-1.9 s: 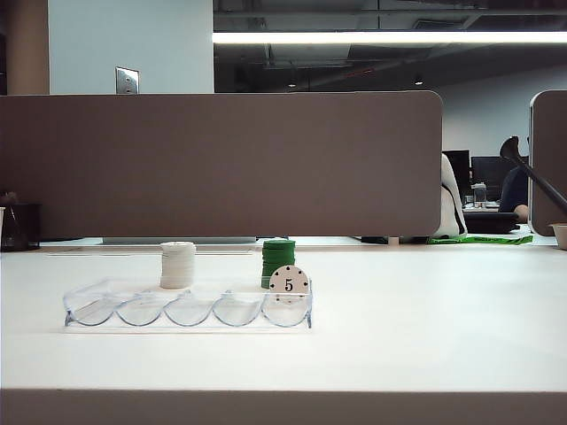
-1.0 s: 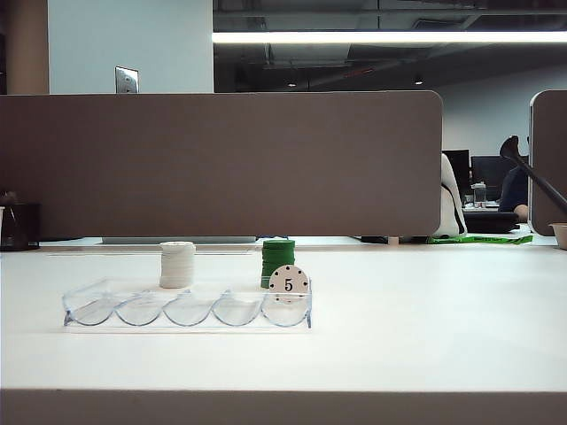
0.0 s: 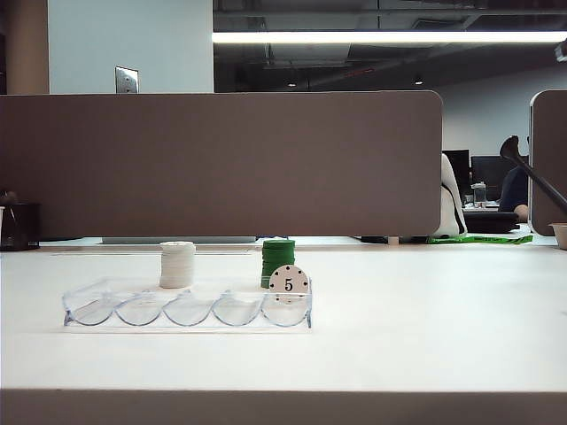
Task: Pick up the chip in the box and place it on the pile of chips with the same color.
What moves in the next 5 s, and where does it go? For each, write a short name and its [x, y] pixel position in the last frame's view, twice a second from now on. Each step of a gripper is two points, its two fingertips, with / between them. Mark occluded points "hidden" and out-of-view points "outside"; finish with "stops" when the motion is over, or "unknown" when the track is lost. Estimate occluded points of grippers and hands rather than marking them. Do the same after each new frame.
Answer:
robot's left gripper: outside [39, 61]/[42, 60] [90, 108]/[92, 108] [90, 108]/[92, 108] [93, 103]/[95, 102] [96, 103]/[99, 103] [171, 108]/[172, 107] [229, 134]/[229, 134] [285, 194]/[286, 199] [288, 195]/[288, 206] [292, 237]/[293, 249]
robot's right gripper: [561, 55]/[561, 55] [477, 98]/[477, 98] [458, 101]/[458, 101] [429, 104]/[429, 104] [405, 151]/[405, 151] [399, 136]/[399, 136] [399, 136]/[399, 136] [399, 136]/[399, 136] [399, 137]/[399, 137] [403, 148]/[403, 148] [404, 147]/[404, 147]

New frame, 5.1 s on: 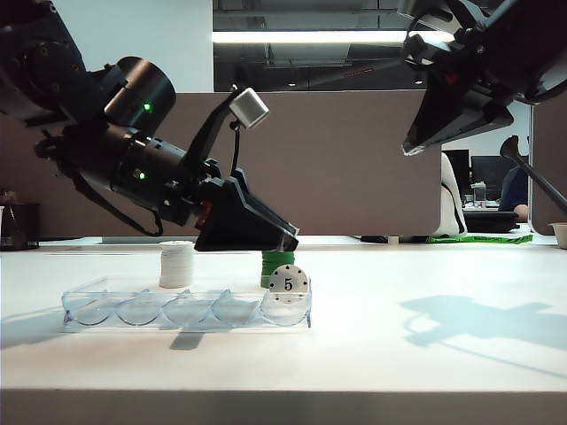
robot's left gripper: [295, 233]/[297, 245] [296, 244]/[300, 254] [296, 246]/[299, 252] [293, 259]/[296, 266] [292, 248]/[298, 257] [291, 263]/[297, 272] [291, 266]/[297, 274] [290, 275]/[297, 282] [292, 274]/[297, 279] [296, 263]/[302, 268] [296, 266]/[302, 270]

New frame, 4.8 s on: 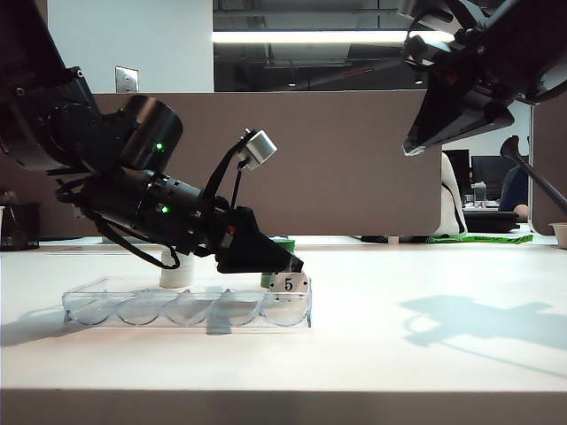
white poker chip: [289, 284] [289, 284] [289, 284] [289, 284] [288, 285] [291, 272] [294, 255] [258, 208] [199, 166] [160, 186] [167, 213]
robot's left gripper: [297, 262]/[302, 267] [295, 268]/[301, 273] [296, 268]/[301, 272] [297, 267]/[302, 271] [297, 267]/[302, 270] [300, 267]/[302, 269] [302, 265]/[303, 265] [304, 156]/[305, 156] [199, 150]/[201, 148] [151, 185]/[153, 182] [164, 206]/[166, 203]

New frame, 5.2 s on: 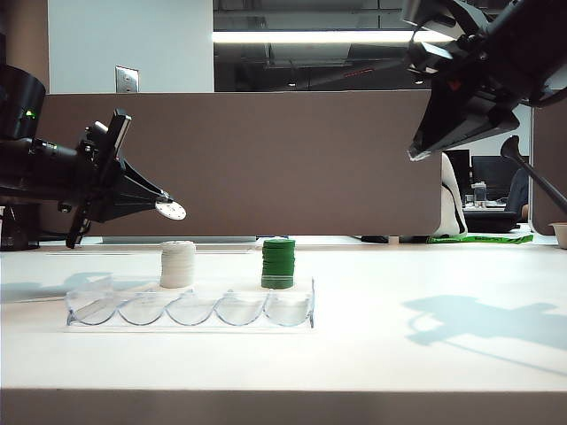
white poker chip: [171, 210] [173, 215] [179, 220] [176, 230] [175, 232] [177, 231] [178, 234] [179, 241] stops
robot's left gripper: [168, 203]/[170, 200] [170, 211]/[171, 208] [180, 211]/[182, 208] [176, 223]/[178, 221] [174, 224]/[176, 222] [176, 223]/[178, 220] [175, 225]/[177, 222] [171, 230]/[179, 220] [160, 186]/[162, 184] [119, 106]/[121, 106] [91, 68]/[94, 67]
robot's right gripper: [409, 153]/[409, 153] [407, 166]/[407, 166] [406, 164]/[406, 164] [405, 161]/[405, 161] [405, 161]/[405, 161] [405, 161]/[405, 161] [405, 161]/[405, 161] [405, 161]/[405, 161] [406, 126]/[406, 126] [527, 105]/[527, 105] outside

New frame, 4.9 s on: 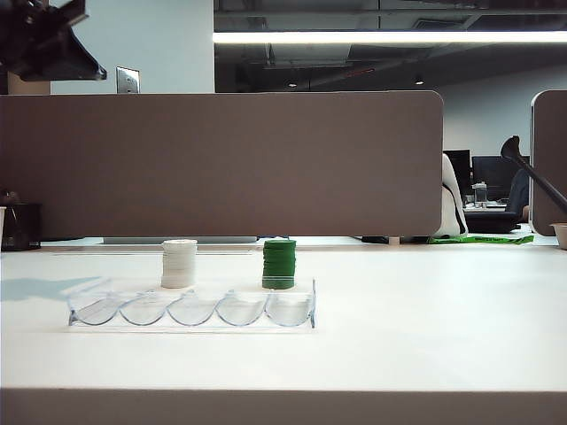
robot's left gripper: [102, 73]/[104, 72] [65, 53]/[67, 52] outside outside outside outside outside outside outside outside outside

